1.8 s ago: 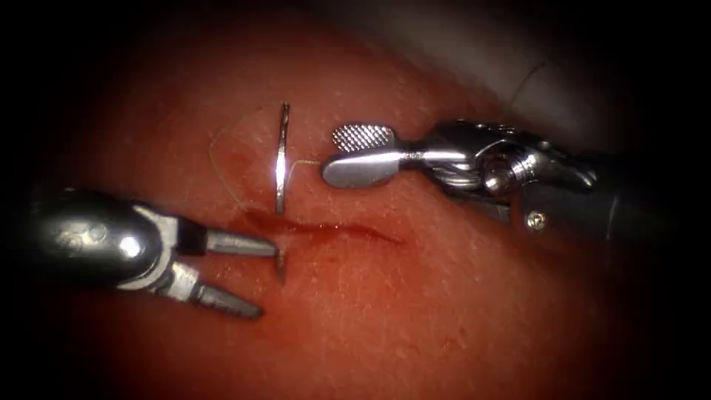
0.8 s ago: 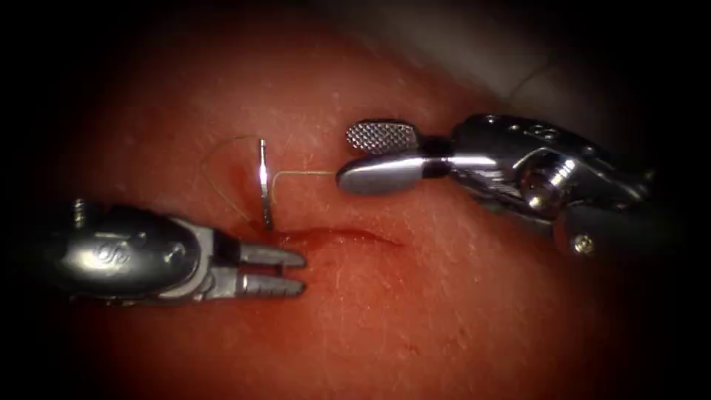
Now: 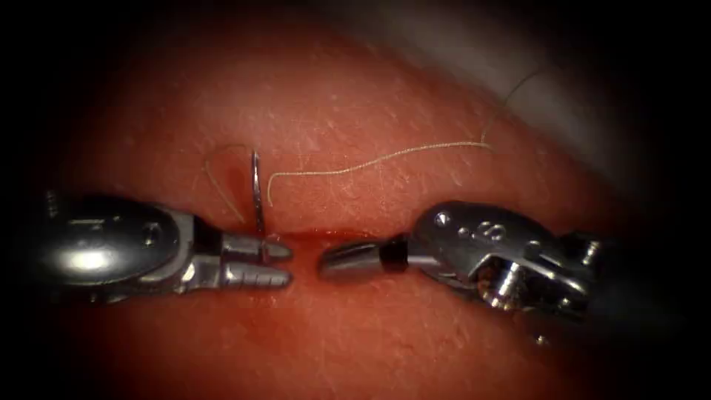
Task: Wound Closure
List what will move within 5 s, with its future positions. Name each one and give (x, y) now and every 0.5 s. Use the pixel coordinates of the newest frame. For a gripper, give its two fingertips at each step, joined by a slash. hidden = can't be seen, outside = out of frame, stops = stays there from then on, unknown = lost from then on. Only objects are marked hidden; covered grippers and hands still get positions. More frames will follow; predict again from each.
curved suture needle: (259, 213) (267, 290) (206, 358) (206, 286) (166, 150) (160, 124) (166, 130) (186, 143) (196, 157) (148, 116) (111, 98)
thin suture thread: (333, 170) (344, 166) (355, 172) (360, 166) (321, 153) (312, 150) (313, 150) (306, 165) (296, 196) (291, 211) (289, 200)
left gripper: (291, 253)/(290, 279) (278, 310)/(274, 338) (206, 374)/(198, 399) (178, 321)/(163, 356) (113, 184)/(100, 224) (101, 161)/(89, 205) (105, 172)/(94, 219) (137, 187)/(128, 227) (124, 192)/(116, 227) (72, 156)/(64, 187) (33, 131)/(27, 161)
right gripper: (322, 257)/(319, 270) (315, 251)/(314, 262) (320, 248)/(318, 260) (310, 239)/(308, 251) (303, 241)/(302, 253) (290, 236)/(288, 249) (274, 229)/(272, 241) (279, 272)/(277, 288) (235, 340)/(235, 354) (268, 308)/(278, 399) (330, 254)/(325, 359)

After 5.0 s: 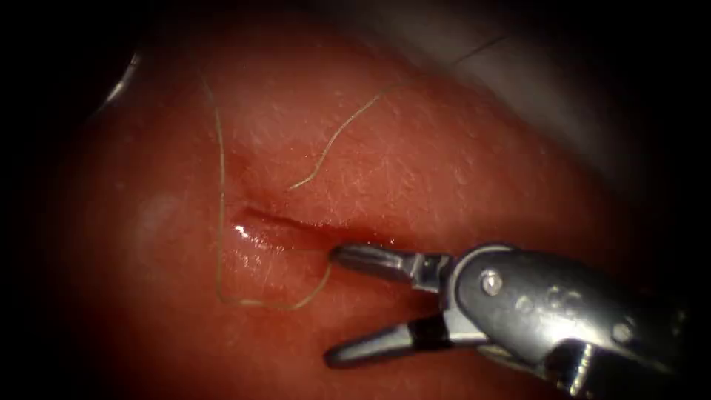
curved suture needle: (111, 98) (147, 102) (153, 111) (160, 122) (164, 137) (161, 136) hidden hidden hidden hidden hidden
thin suture thread: (289, 200) (294, 200) (293, 215) (290, 231) (290, 244) (303, 236) (291, 196) (284, 171) (282, 169) (278, 174) (271, 208)
left gripper: (33, 131)/(27, 161) (80, 139)/(72, 169) (84, 148)/(75, 179) (85, 160)/(76, 190) (77, 175)/(68, 204) (73, 174)/(64, 203) outside outside outside outside outside
right gripper: (330, 254)/(325, 359) (323, 218)/(315, 304) (298, 277)/(294, 325) (278, 324)/(277, 341) outside outside outside (430, 282)/(443, 370) (333, 238)/(321, 302) (294, 271)/(292, 283) (303, 346)/(301, 360)

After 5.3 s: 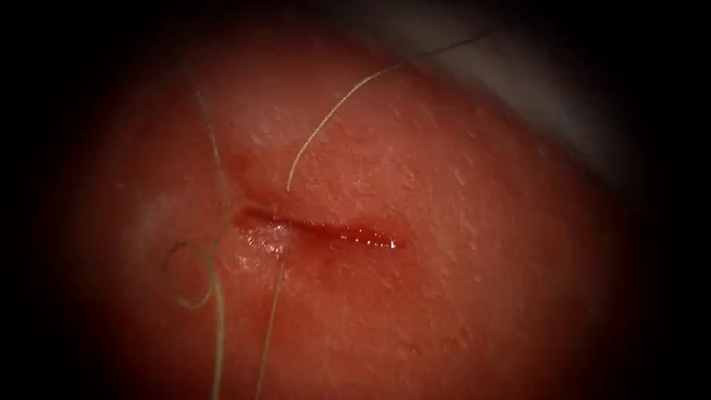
thin suture thread: (261, 228) (256, 233) (245, 226) (237, 219) (233, 210) (244, 196) (246, 200) (228, 227) (228, 232) (226, 239) (222, 239)
right gripper: outside outside outside outside (330, 220)/(320, 315) (313, 272)/(307, 325) (312, 316)/(311, 331) outside outside outside (307, 233)/(299, 323)

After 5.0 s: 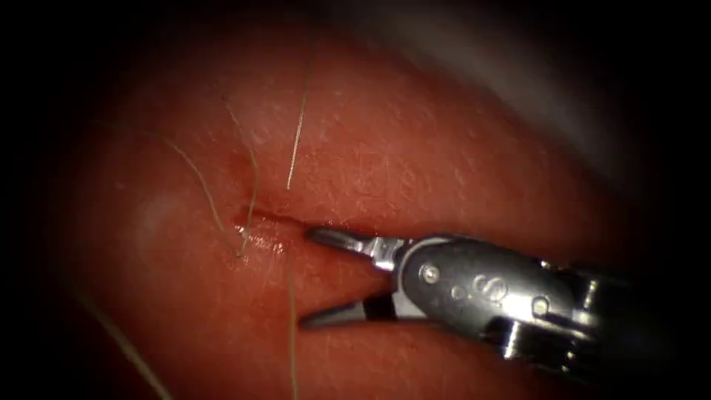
thin suture thread: (222, 239) (222, 229) (236, 216) (244, 211) (256, 211) (281, 204) (307, 196) (333, 189) (296, 203) (258, 217) (239, 227)
right gripper: (307, 233)/(299, 323) (279, 244)/(274, 287) outside outside outside outside outside (288, 252)/(287, 264) outside outside outside

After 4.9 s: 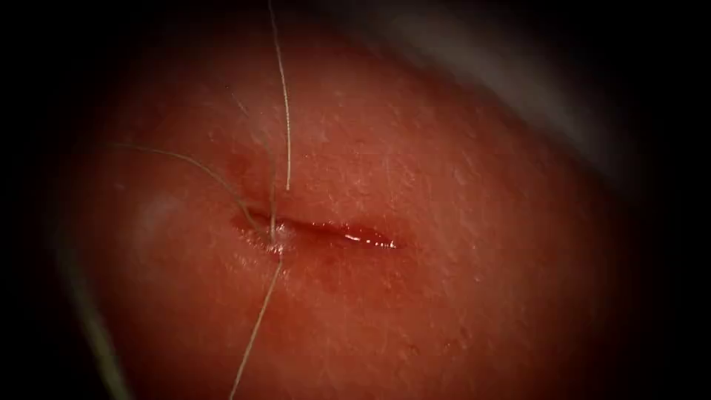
thin suture thread: (228, 228) (286, 225) (344, 222) (348, 226) (349, 229) stops
right gripper: outside outside (312, 244)/(304, 339) (283, 286)/(280, 330) (285, 316)/(285, 340) (336, 328)/(332, 377) (366, 336)/(361, 399) outside outside (303, 94)/(273, 144) (294, 88)/(271, 126)

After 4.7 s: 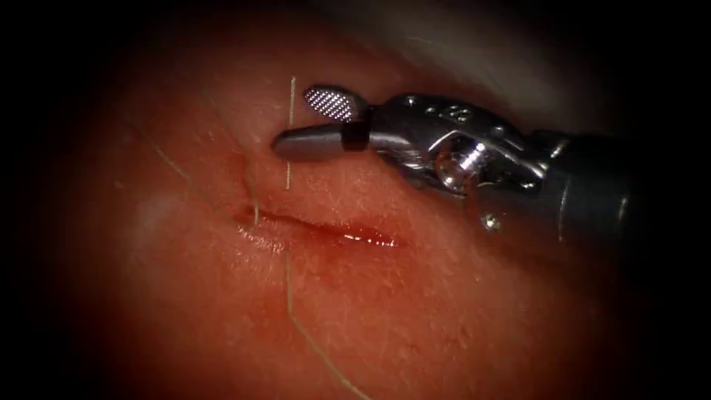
curved suture needle: hidden hidden hidden hidden (200, 82) (217, 106) (216, 106) (210, 102) (204, 95) (198, 89) (186, 97)
thin suture thread: (344, 233) (347, 231) (350, 228) (372, 222) (367, 222) (367, 200) (365, 200) (363, 200) (362, 200) (361, 200) (355, 188)
left gripper: outside outside outside outside (151, 111)/(147, 136) (168, 134)/(163, 156) (164, 135)/(160, 156) (156, 126)/(151, 149) (146, 115)/(141, 140) (137, 103)/(131, 131) (106, 76)/(103, 110)
right gripper: (303, 94)/(273, 144) (288, 83)/(270, 114) (272, 72)/(267, 84) (397, 59)/(382, 97) (332, 84)/(308, 159) (329, 221)/(330, 321) (337, 214)/(334, 307) (332, 218)/(328, 313) (322, 225)/(321, 324) (313, 232)/(313, 336) (391, 195)/(393, 297)

